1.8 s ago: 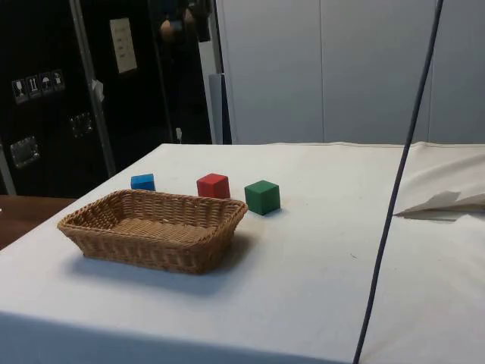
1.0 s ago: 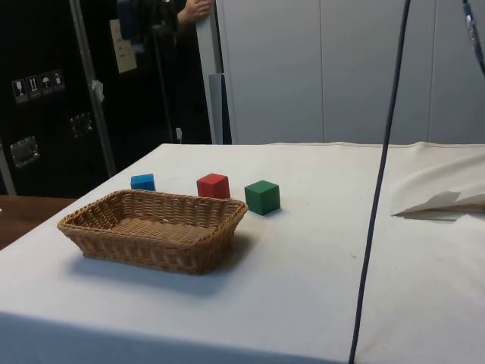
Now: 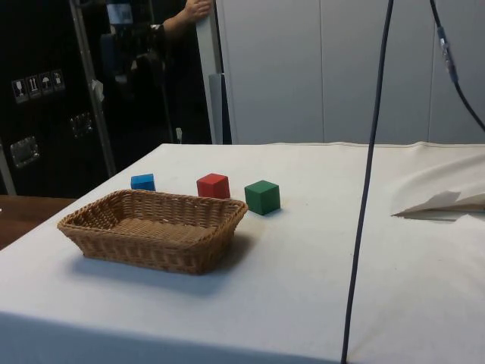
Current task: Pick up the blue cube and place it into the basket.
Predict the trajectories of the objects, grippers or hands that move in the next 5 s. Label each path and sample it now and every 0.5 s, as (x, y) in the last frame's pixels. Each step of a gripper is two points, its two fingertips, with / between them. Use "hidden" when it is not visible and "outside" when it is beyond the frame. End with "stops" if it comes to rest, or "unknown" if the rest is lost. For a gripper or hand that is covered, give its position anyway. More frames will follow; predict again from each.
black robot gripper: (128, 99)/(159, 85) (125, 114)/(159, 99) (123, 129)/(158, 112) (120, 143)/(158, 126) (117, 157)/(157, 140) (119, 163)/(159, 145) (121, 168)/(161, 151) (122, 173)/(163, 155) (123, 176)/(163, 159) (127, 179)/(167, 164) (126, 182)/(166, 168)

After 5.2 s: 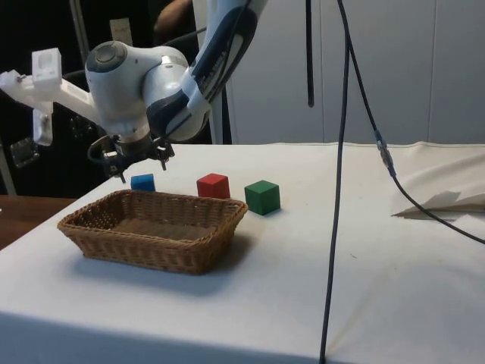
blue cube: (143, 187) (143, 187) (143, 187) (143, 187) (143, 187) (142, 187) (141, 184) (137, 175) (133, 164) (129, 155) (127, 149)
black robot gripper: (124, 183)/(164, 170) (123, 186)/(164, 175) (121, 189)/(163, 180) (119, 190)/(161, 182) (120, 190)/(163, 182) (128, 189)/(155, 185) (127, 185)/(154, 181) (124, 175)/(151, 172) (119, 163)/(147, 161) (115, 154)/(143, 152) (113, 147)/(142, 147)

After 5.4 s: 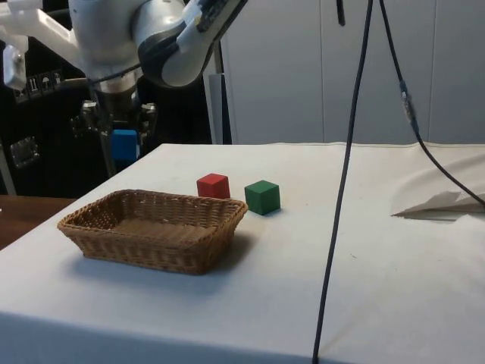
blue cube: (125, 145) (129, 142) (135, 143) (139, 148) (141, 154) (142, 160) (143, 167) (144, 179) (147, 199) (146, 208) (147, 213)
black robot gripper: (111, 142)/(141, 143) (114, 138)/(145, 140) (121, 138)/(151, 141) (125, 143)/(155, 147) (127, 148)/(158, 154) (127, 154)/(159, 160) (128, 161)/(160, 168) (130, 172)/(162, 180) (133, 193)/(164, 201) (132, 201)/(164, 209) (132, 206)/(164, 215)

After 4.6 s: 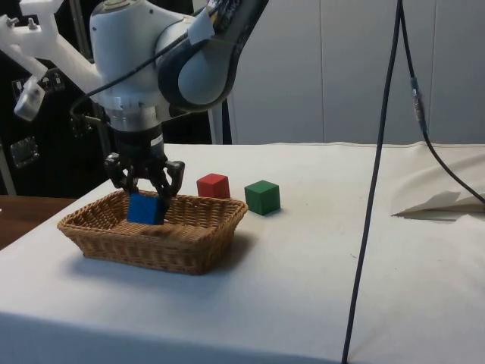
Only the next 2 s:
blue cube: (146, 209) (147, 214) (143, 221) stops
black robot gripper: (132, 202)/(164, 211) (132, 206)/(164, 216) (127, 205)/(172, 213) (126, 192)/(174, 199) (126, 177)/(174, 184)

